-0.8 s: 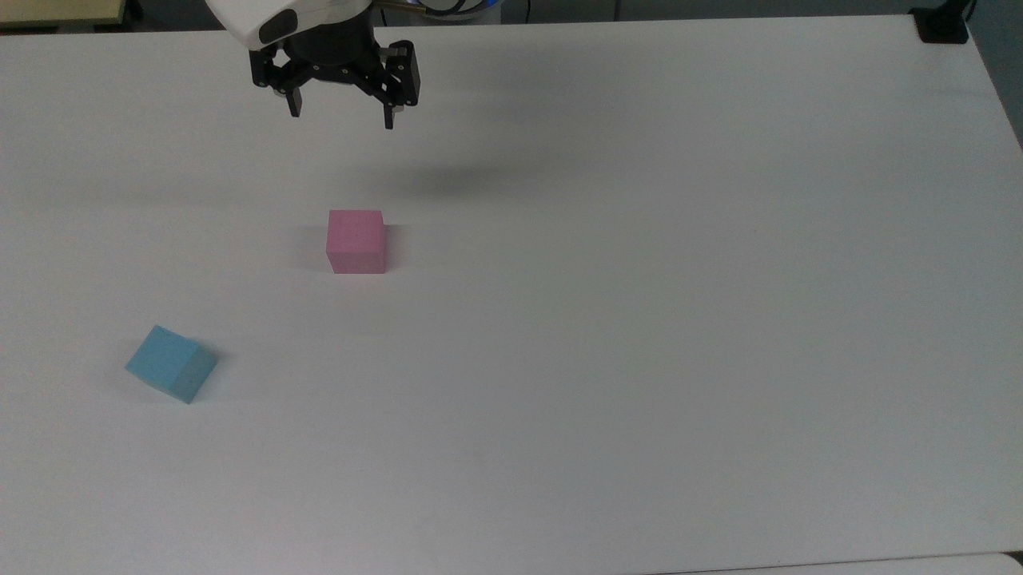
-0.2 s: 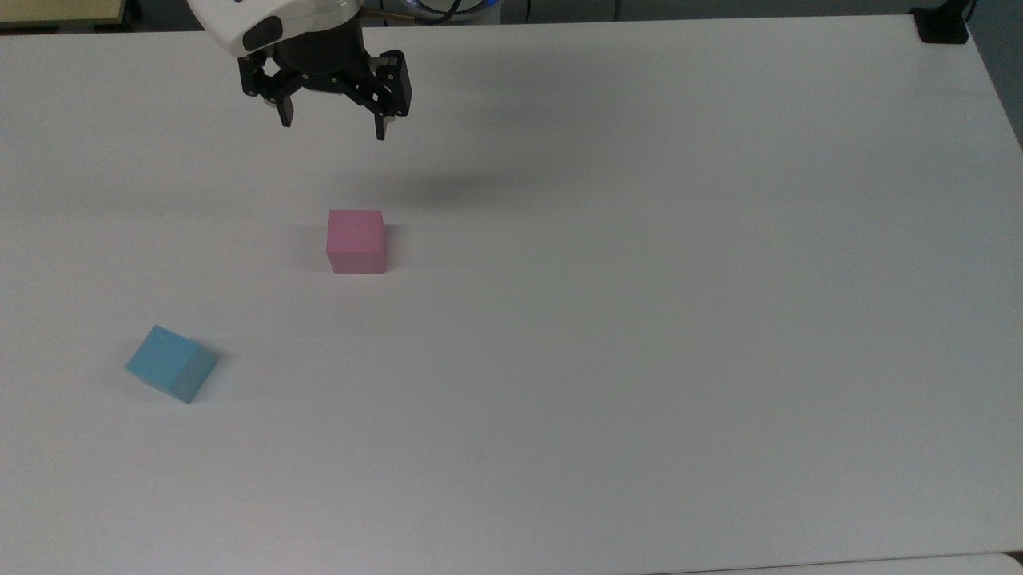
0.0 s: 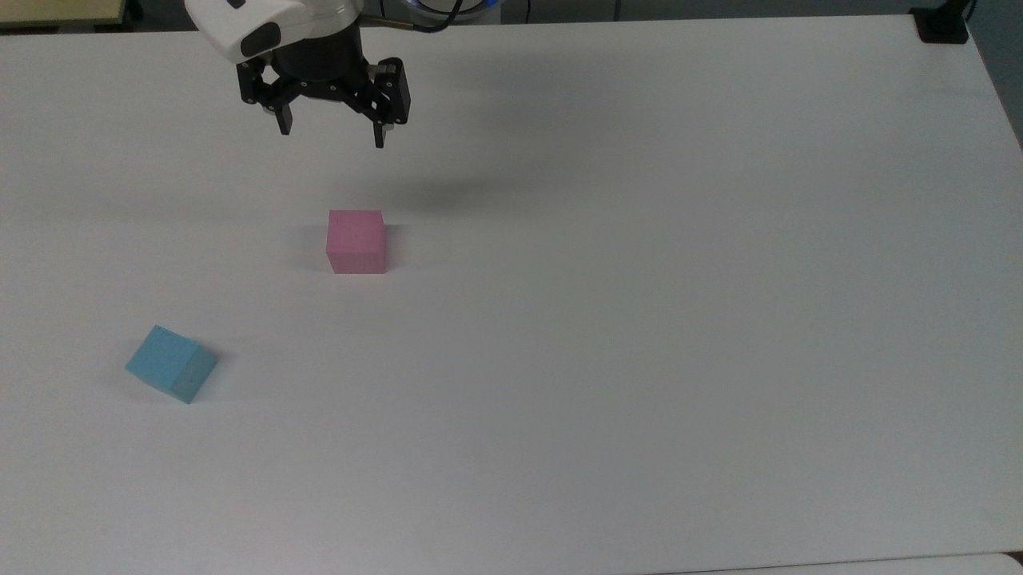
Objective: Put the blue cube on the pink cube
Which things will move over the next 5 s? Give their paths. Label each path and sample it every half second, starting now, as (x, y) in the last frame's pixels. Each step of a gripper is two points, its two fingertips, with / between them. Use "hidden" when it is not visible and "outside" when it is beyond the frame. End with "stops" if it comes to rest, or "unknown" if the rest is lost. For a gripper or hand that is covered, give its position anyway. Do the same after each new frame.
blue cube: (171, 364) (171, 364) (171, 364) (171, 364) (171, 364) (171, 366) (136, 348) (226, 266) (311, 212) (339, 209) (352, 212)
gripper: (290, 127)/(375, 139) (248, 218)/(329, 241) (172, 306)/(242, 335) (124, 324)/(189, 357) (126, 335)/(191, 368) (145, 351)/(193, 375) (110, 343)/(152, 364) (195, 254)/(243, 269) (285, 198)/(332, 207) (326, 199)/(370, 205) (329, 208)/(372, 214)

